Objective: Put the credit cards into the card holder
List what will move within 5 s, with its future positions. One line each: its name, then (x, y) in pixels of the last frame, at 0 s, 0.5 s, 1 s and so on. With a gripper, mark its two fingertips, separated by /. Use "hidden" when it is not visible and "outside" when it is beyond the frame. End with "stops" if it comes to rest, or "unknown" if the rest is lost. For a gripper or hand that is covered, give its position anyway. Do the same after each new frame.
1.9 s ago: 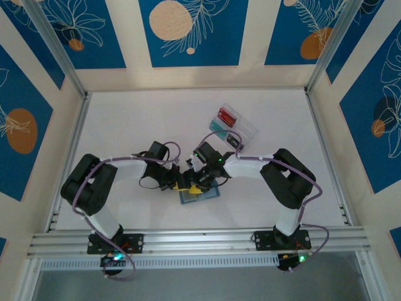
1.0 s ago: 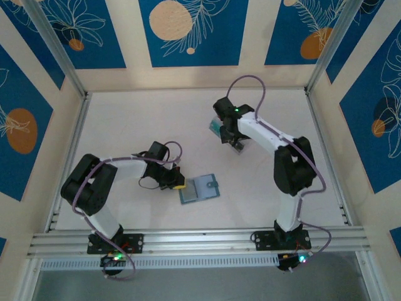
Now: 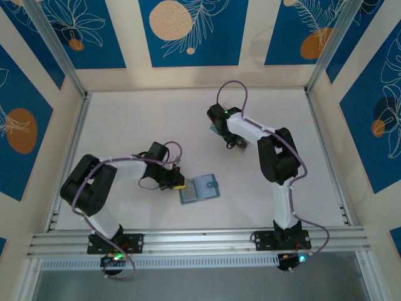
clear plastic card tray: (235, 127) (236, 127) (236, 126) (236, 126) (236, 125) (237, 125) (238, 123) (240, 123) stops
black credit card: (239, 142) (240, 141) (241, 140) (241, 140) (241, 140) (240, 139) (238, 140) (230, 147) (222, 155) (210, 182) (199, 189)
robot's right gripper: (239, 139)/(248, 134) (241, 137)/(247, 133) (241, 134)/(245, 132) (239, 134)/(244, 131) (238, 134)/(244, 131) (238, 134)/(242, 133) (238, 132)/(239, 132) (238, 130)/(239, 130) (228, 129)/(229, 129) (210, 177)/(211, 177) (201, 184)/(202, 184)

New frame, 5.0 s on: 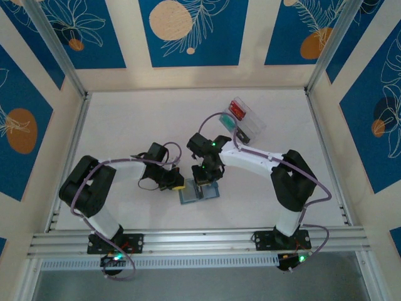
black credit card: (199, 189) (198, 189) (198, 190) (197, 190) (200, 177) (194, 170) (193, 173) (192, 180) (192, 188) (191, 191) (189, 192)
robot's left gripper: (185, 187)/(185, 187) (185, 187)/(185, 187) (185, 187)/(185, 187) (185, 187)/(185, 187) (185, 187)/(185, 187) (185, 187)/(185, 187) (184, 187)/(185, 187) (184, 187)/(185, 187) (184, 188)/(184, 188) (175, 196)/(175, 196) (175, 198)/(175, 198)
robot's right gripper: (201, 184)/(201, 184) (198, 184)/(201, 183) (197, 187)/(200, 186) (199, 187)/(200, 187) (202, 176)/(203, 176) (197, 170)/(198, 170) (197, 172)/(197, 172) (197, 179)/(197, 179) (196, 189)/(197, 189) (195, 189)/(196, 190) (194, 191)/(194, 191)

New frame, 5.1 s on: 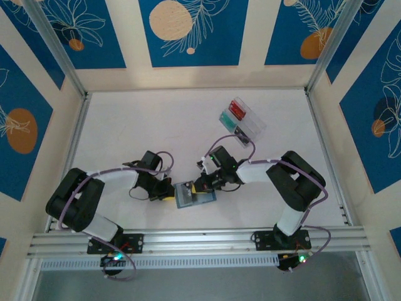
robot's left gripper: (175, 198)/(175, 198) (176, 198)/(176, 198) (176, 198)/(176, 198) (176, 197)/(176, 197) (177, 195)/(177, 195) (180, 187)/(180, 187) (185, 186)/(186, 186) (189, 190)/(189, 190) stops
robot's right gripper: (193, 191)/(194, 191) (189, 192)/(190, 192) (189, 192)/(189, 193) (187, 192)/(191, 193) (187, 192)/(194, 193) (188, 190)/(197, 190) (199, 189)/(208, 188) (204, 183)/(212, 182) (204, 187)/(212, 184) (207, 187)/(208, 187) (203, 189)/(204, 189)

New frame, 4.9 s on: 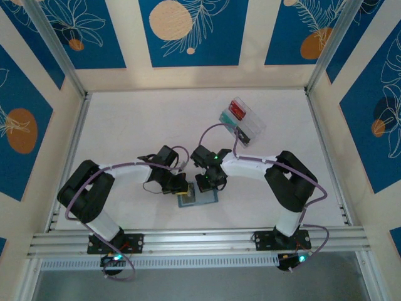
robot's left gripper: (188, 192)/(188, 192) (188, 192)/(188, 192) (188, 192)/(188, 192) (188, 192)/(188, 192) (187, 192)/(187, 192) (179, 183)/(179, 183) (178, 184)/(178, 184) (184, 187)/(184, 187) stops
robot's right gripper: (205, 188)/(205, 188) (193, 191)/(202, 189) (192, 197)/(202, 197) (191, 199)/(202, 200) (187, 190)/(196, 190) (181, 186)/(191, 187) (177, 195)/(187, 196) (176, 196)/(186, 196) (176, 197)/(186, 197) (183, 183)/(195, 182) (252, 125)/(265, 134)

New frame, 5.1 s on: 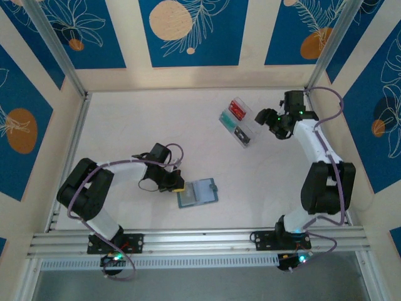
clear plastic card tray: (242, 122) (242, 122) (239, 123) (236, 124) (232, 125) (232, 125) (232, 125) (233, 124) stops
black credit card: (242, 135) (242, 135) (237, 136) (233, 137) (228, 138) (228, 138) (228, 138) (229, 138) (230, 138) (232, 138) (234, 137)
robot's right gripper: (258, 121)/(271, 130) (256, 111)/(267, 120) (240, 119)/(251, 127) (225, 123)/(243, 122) (223, 139)/(238, 134) (227, 138)/(240, 133) (229, 138)/(240, 133) (231, 138)/(240, 133) (233, 136)/(240, 133) stops

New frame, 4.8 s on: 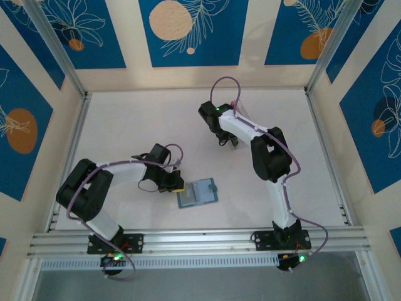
black credit card: (232, 137) (236, 136) (224, 136) (206, 161) (194, 177) (194, 177) (194, 180) (193, 180) (196, 189) (194, 191) (192, 193)
robot's right gripper: (235, 134)/(237, 133) (233, 134)/(233, 134) (229, 131)/(229, 131) (210, 162)/(210, 162) (199, 179)/(199, 179) (198, 178)/(199, 178) (199, 181)/(199, 181) (197, 182)/(197, 182) (201, 190)/(201, 190) (200, 195)/(201, 195) (198, 195)/(199, 195)

